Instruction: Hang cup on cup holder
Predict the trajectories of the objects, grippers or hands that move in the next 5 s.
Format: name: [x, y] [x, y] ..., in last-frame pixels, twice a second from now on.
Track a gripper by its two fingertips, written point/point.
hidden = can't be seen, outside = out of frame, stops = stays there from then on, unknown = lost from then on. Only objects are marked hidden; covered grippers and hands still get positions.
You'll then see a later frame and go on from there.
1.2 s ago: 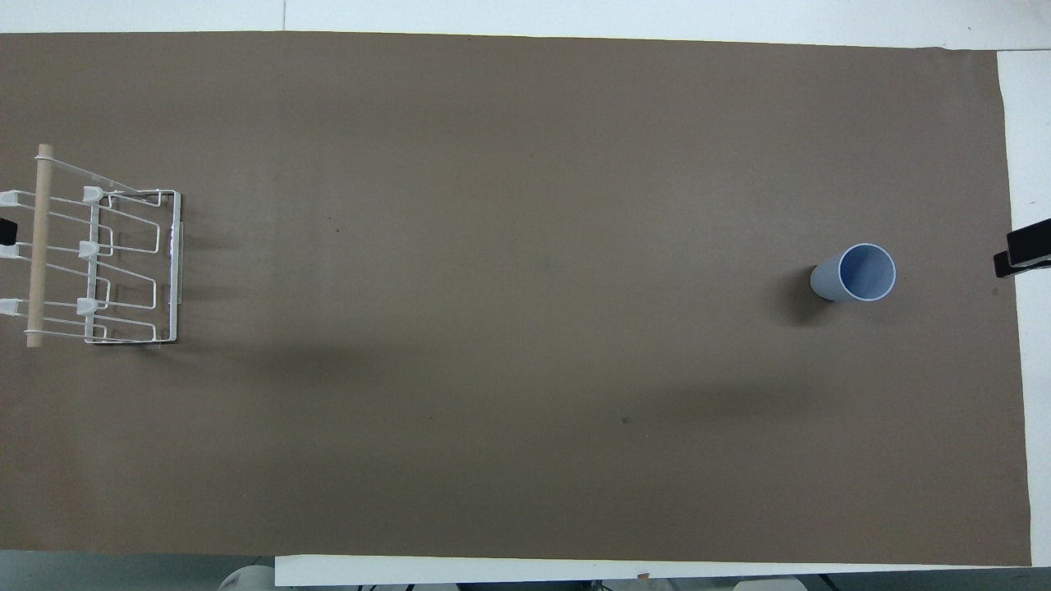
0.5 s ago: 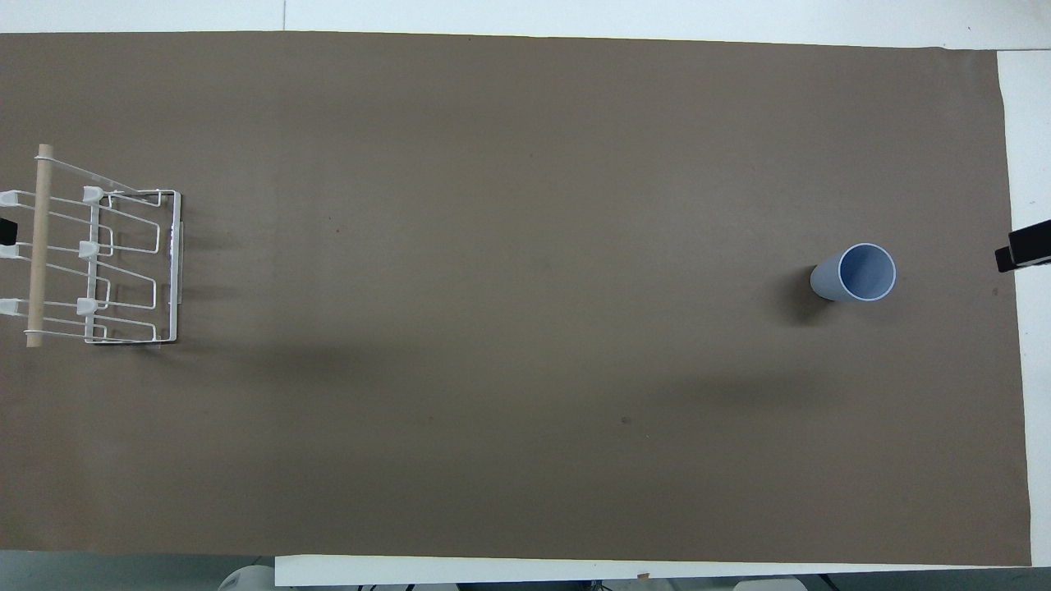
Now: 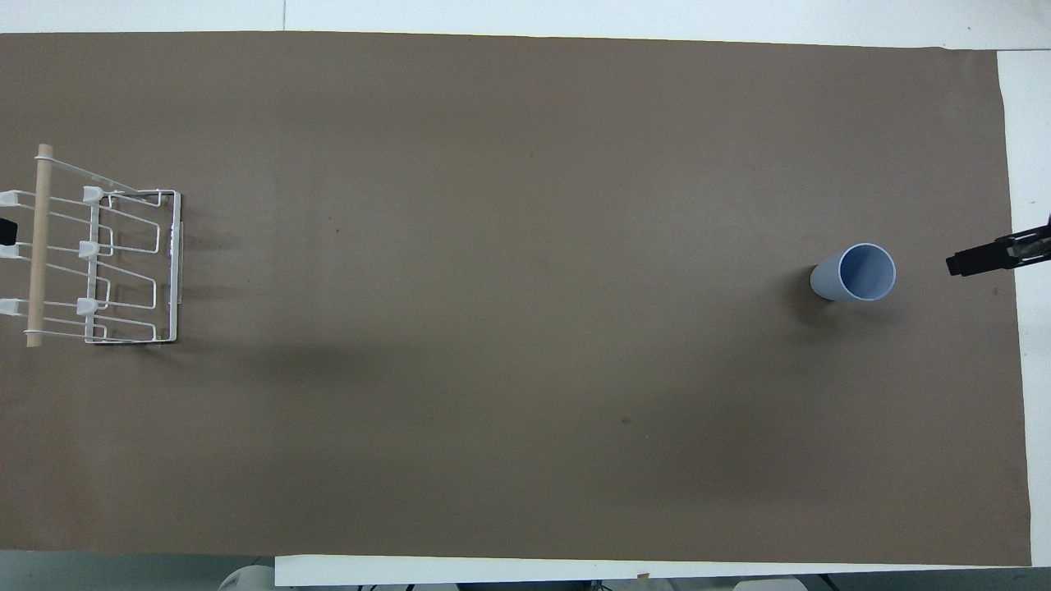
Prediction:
light blue cup: [854, 273] [854, 273] [854, 273] [853, 278] [828, 270] [690, 233] [550, 224] [475, 230] [464, 220] [466, 217] [420, 208]
robot's left gripper: [3, 234]/outside [3, 234]/outside [3, 234]/outside [3, 235]/outside [3, 227]/outside [115, 163]/[63, 241] [240, 152]/[226, 248] [364, 171]/[358, 258] [424, 179]/[420, 260] [455, 191]/[453, 248] [413, 186]/[412, 242]
robot's right gripper: [1020, 248]/[951, 265] [963, 249]/[904, 263] [909, 266]/[865, 278] [884, 280]/[870, 284] [874, 271]/[872, 272] [709, 240]/[706, 239] [564, 237]/[561, 235] [501, 249]/[499, 246] [492, 245]/[490, 243] [493, 243]/[491, 241] [509, 246]/[490, 225]

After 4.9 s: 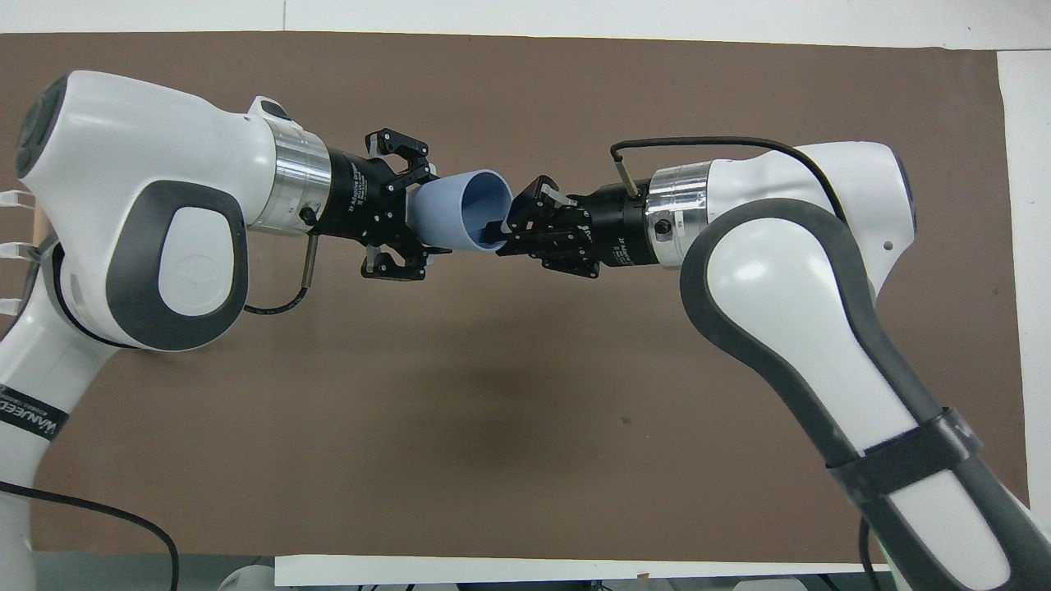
light blue cup: [458, 210] [347, 205] hidden [30, 144] [48, 154] [67, 172] hidden hidden [125, 209] stops
robot's left gripper: [444, 189]/[444, 246] [285, 185]/[277, 238] [86, 159]/[69, 213] [14, 115]/[1, 172] [10, 126]/[0, 182] [49, 142]/[37, 199] [35, 95]/[30, 172] outside [24, 160]/outside [54, 193]/outside [111, 223]/[16, 233]
robot's right gripper: [499, 245]/[489, 234] [670, 212]/[617, 183] [926, 237]/[848, 220] outside/[968, 253] [1049, 270]/[956, 266] outside/[968, 272] stops

